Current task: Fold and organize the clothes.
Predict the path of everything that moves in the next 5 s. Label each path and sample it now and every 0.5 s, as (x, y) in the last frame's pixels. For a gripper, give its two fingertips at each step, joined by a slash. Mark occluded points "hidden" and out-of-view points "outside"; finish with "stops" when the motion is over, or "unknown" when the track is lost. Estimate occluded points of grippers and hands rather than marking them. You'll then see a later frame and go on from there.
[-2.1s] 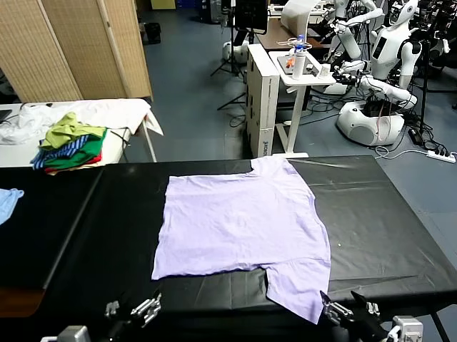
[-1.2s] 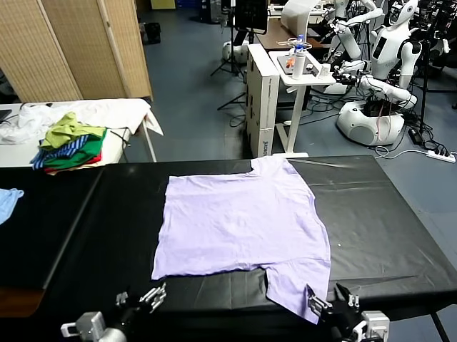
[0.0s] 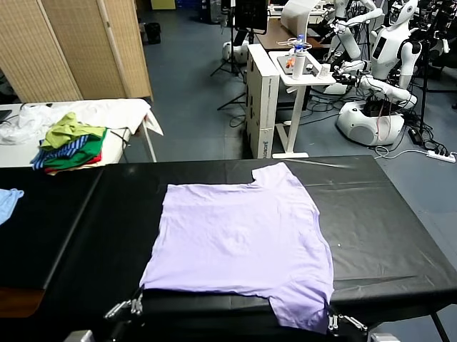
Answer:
lavender T-shirt: (247, 243) (245, 230) (240, 219) (241, 218) (241, 217) (241, 217) (241, 218) (237, 225) (233, 239) (231, 242) (230, 244)
robot's left gripper: (144, 282)/(147, 282) (142, 259)/(145, 259) (153, 239)/(156, 239) (156, 234)/(158, 233) (140, 238)/(169, 235) (140, 251)/(168, 248) (149, 252)/(160, 250) (146, 259)/(149, 259) (135, 284)/(138, 283) (110, 294)/(145, 289) (125, 245)/(156, 240)
robot's right gripper: (321, 277)/(318, 277) (316, 232)/(314, 232) (306, 213)/(304, 213) (308, 217)/(304, 218) (329, 232)/(302, 235) (331, 245)/(308, 248) (321, 249)/(319, 249) (323, 261)/(321, 261) (323, 271)/(319, 272) (337, 259)/(306, 265) (331, 204)/(304, 207)

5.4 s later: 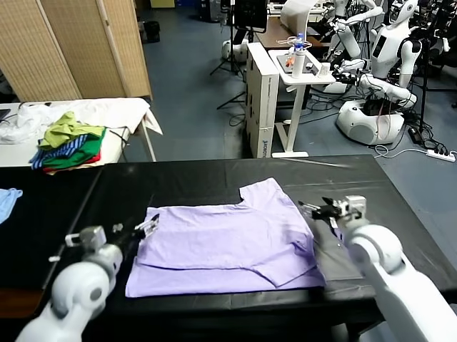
lavender T-shirt: (228, 246) (228, 246) (228, 246) (228, 246) (228, 245) (227, 242) (229, 243) (230, 248) (229, 254) (229, 260) (228, 261)
robot's left gripper: (135, 215)/(162, 212) (135, 207)/(160, 204) (138, 209)/(162, 207) (149, 210)/(160, 209) (154, 208)/(157, 207) (153, 205)/(156, 205) (153, 211)/(156, 210) (147, 227)/(151, 227) (144, 248)/(148, 248) (142, 256)/(146, 256) (121, 268)/(152, 263)
robot's right gripper: (314, 188)/(290, 191) (297, 184)/(274, 187) (293, 185)/(271, 188) (284, 189)/(279, 189) (281, 183)/(279, 183) (290, 179)/(288, 179) (302, 190)/(300, 190) (308, 220)/(305, 220) (306, 238)/(304, 239) (305, 243)/(303, 244) (324, 236)/(297, 242)

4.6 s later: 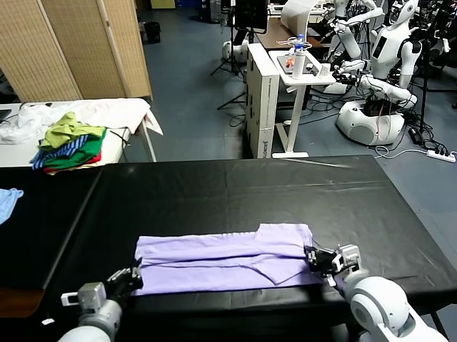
lavender T-shirt: (228, 261) (228, 261) (228, 261) (229, 261) (231, 258) (234, 250) (233, 250) (233, 250) (233, 250) (229, 250) (214, 249)
robot's left gripper: (140, 257)/(147, 257) (118, 266)/(149, 260) (121, 239)/(150, 232) (131, 243)/(157, 237) (154, 234)/(156, 234) (158, 223)/(161, 223) (136, 227)/(162, 224) (136, 244)/(161, 238) (139, 249)/(163, 242) (149, 248)/(158, 245) (137, 240)/(141, 240)
robot's right gripper: (307, 243)/(303, 244) (327, 231)/(299, 236) (325, 223)/(299, 221) (315, 226)/(298, 224) (313, 220)/(311, 220) (315, 215)/(304, 214) (336, 212)/(308, 212) (343, 218)/(314, 219) stops

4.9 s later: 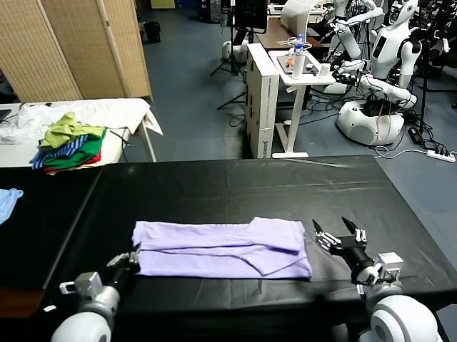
lavender T-shirt: (221, 249) (186, 248) (195, 248) (205, 247) (210, 247) stops
robot's left gripper: (142, 242)/(146, 241) (94, 232)/(98, 233) (141, 227)/(144, 227) (202, 230)/(205, 229) (222, 230)/(225, 229) (226, 235)/(234, 233) (218, 231)/(242, 226) (176, 232)/(203, 229) (169, 239)/(196, 235) (161, 234)/(187, 231) (158, 242)/(180, 234)
robot's right gripper: (342, 216)/(312, 218) (339, 221)/(310, 222) (345, 228)/(314, 229) (348, 237)/(317, 237) (348, 238)/(317, 238) (343, 237)/(313, 238) (307, 230)/(280, 234) (260, 218)/(235, 226) (267, 221)/(242, 229) (283, 210)/(256, 218) (303, 215)/(274, 222)

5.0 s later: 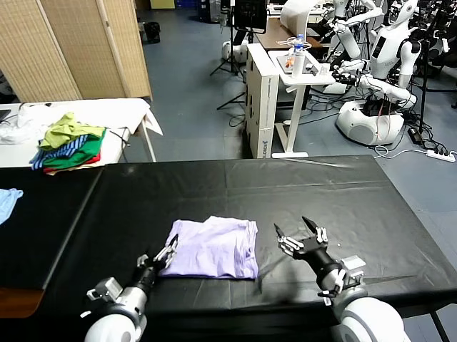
lavender T-shirt: (211, 249) (211, 249) (207, 249) (169, 246) (95, 238) (119, 235) (158, 241) (179, 249) (180, 249) (191, 247) (221, 246)
robot's left gripper: (158, 241)/(179, 233) (167, 243)/(185, 234) (175, 241)/(177, 240) (140, 233)/(143, 232) (68, 214)/(73, 215) (111, 216)/(115, 215) (186, 220)/(189, 218) (200, 227)/(223, 223) (165, 225)/(193, 222) (151, 227)/(180, 223) (142, 232)/(171, 228)
robot's right gripper: (302, 215)/(273, 221) (306, 219)/(276, 225) (304, 220)/(275, 226) (306, 221)/(276, 227) (300, 222)/(272, 228) (306, 228)/(277, 233) (308, 234)/(279, 239) (280, 238)/(253, 242) (240, 236)/(215, 240) (228, 240)/(223, 241) (266, 234)/(262, 235)

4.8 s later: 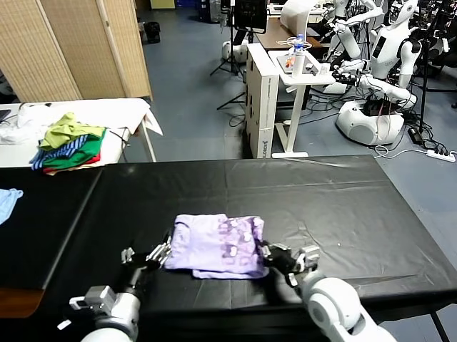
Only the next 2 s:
lavender T-shirt: (216, 247) (228, 246) stops
robot's left gripper: (145, 231)/(174, 226) (135, 232)/(165, 228) (125, 248)/(157, 243) (116, 269)/(149, 264) (116, 281)/(150, 276)
robot's right gripper: (250, 237)/(248, 237) (286, 229)/(264, 236) (304, 225)/(276, 233) (332, 244)/(299, 250) (345, 275)/(310, 279)

